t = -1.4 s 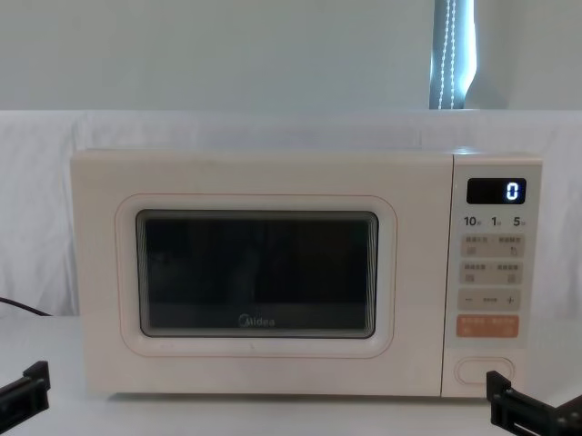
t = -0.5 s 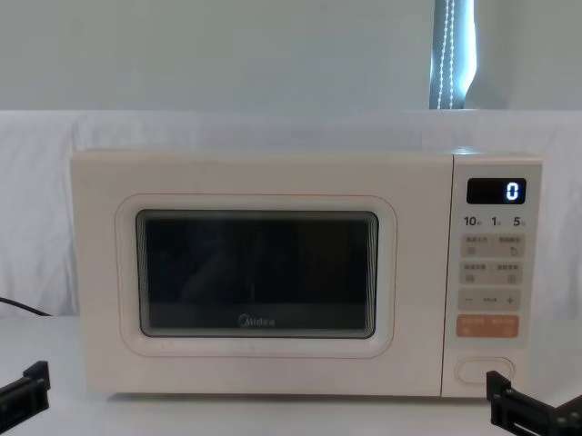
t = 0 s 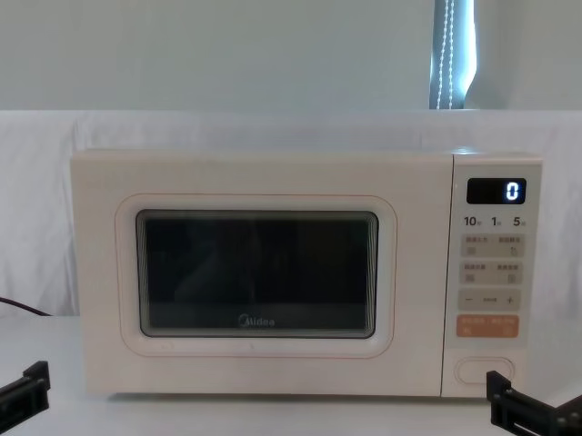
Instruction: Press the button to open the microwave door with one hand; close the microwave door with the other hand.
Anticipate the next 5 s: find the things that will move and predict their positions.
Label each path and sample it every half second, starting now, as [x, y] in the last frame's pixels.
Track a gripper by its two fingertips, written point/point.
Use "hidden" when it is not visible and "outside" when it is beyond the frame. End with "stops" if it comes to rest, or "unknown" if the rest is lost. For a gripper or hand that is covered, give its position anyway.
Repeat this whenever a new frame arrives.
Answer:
right gripper: [493, 381]/[580, 378] [504, 379]/[574, 374] [516, 377]/[567, 370] [534, 376]/[558, 371] [543, 375]/[554, 373] [536, 376]/[547, 375] [503, 380]/[514, 378] [477, 386]/[488, 385] [456, 381]/[466, 381] [455, 380]/[465, 380] [473, 377]/[483, 377]

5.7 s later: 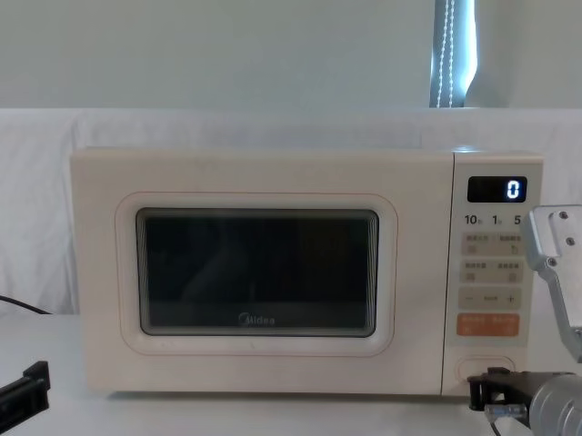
cream microwave door: [262, 273] [262, 273] [263, 277] [264, 284] [266, 290] [224, 296] [163, 302] [148, 303] [132, 304] [123, 304] [123, 304]
right gripper: [491, 376]/[500, 376] [484, 372]/[493, 372] [480, 371]/[489, 371] [477, 370]/[486, 370] [475, 369]/[484, 369] [477, 369]/[486, 369] [483, 369]/[492, 369] [498, 367]/[508, 367] [513, 365]/[524, 365] [536, 358]/[547, 357] [543, 358]/[554, 358]

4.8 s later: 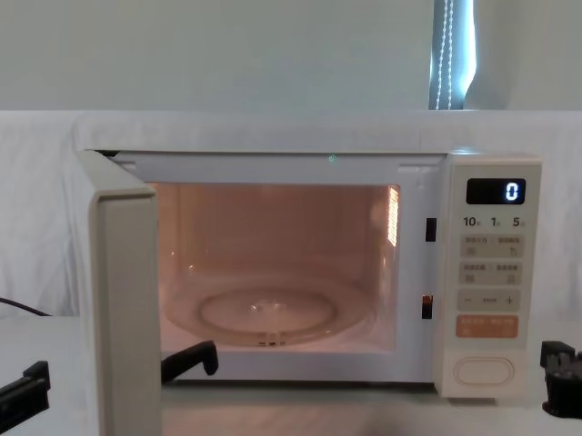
left gripper: [43, 372]/[0, 371] [43, 372]/[0, 371] [43, 372]/[0, 371] [43, 372]/[0, 371] [42, 372]/[0, 371] [42, 372]/[0, 371] [38, 372]/[0, 370] [18, 368]/[0, 366] [0, 357]/[0, 355] outside outside
right gripper: [547, 352]/[557, 352] [537, 367]/[549, 367] [519, 365]/[563, 364] [501, 363]/[577, 360] [496, 363]/[580, 360] stops

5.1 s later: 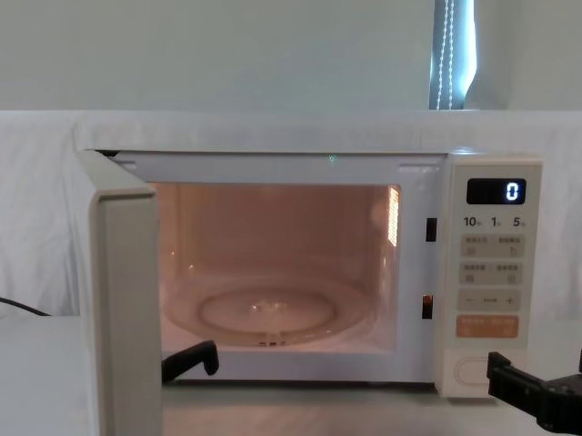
cream microwave door: [123, 304] [123, 304] [123, 304] [123, 304] [123, 304] [127, 304] [147, 303] [166, 302] [194, 301] [224, 299] [238, 297]
left gripper: outside outside outside outside outside [16, 232]/[10, 230] [63, 224]/[58, 223] [111, 217]/[106, 215] [158, 204]/[154, 202] [193, 194]/[189, 192] [209, 195]/[205, 193]

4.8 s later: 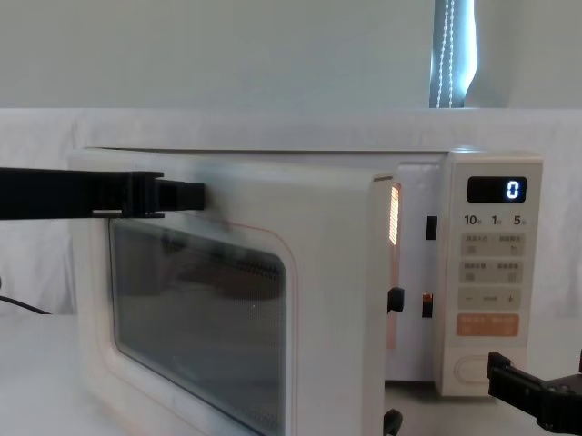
cream microwave door: [234, 298] [245, 297] [257, 295] [266, 293] [270, 289] [269, 285] [268, 281] [267, 277] stops
left gripper: [204, 197]/[199, 195] [217, 192]/[213, 190] [234, 189]/[230, 187] [260, 187]/[255, 185] [273, 187]/[268, 186] [279, 187]/[274, 185] [283, 188]/[277, 187] [285, 189]/[279, 188] [288, 189]/[281, 189] stops

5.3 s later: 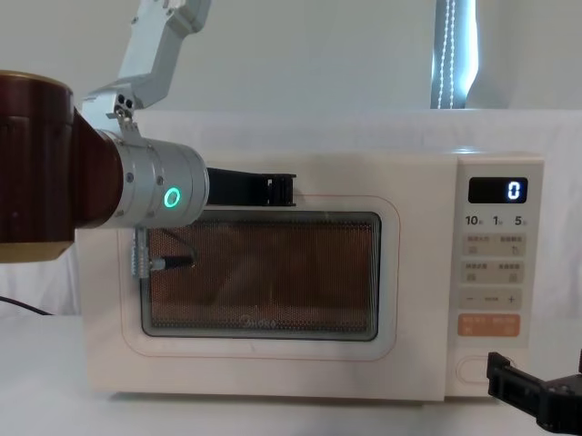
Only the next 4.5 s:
left gripper: [291, 193]/[285, 193] [292, 195]/[286, 194] [282, 182]/[276, 181] [272, 168]/[266, 167] [262, 154]/[256, 154] [143, 220]/[135, 219] [72, 259]/[63, 258] outside outside [27, 334]/[0, 334]

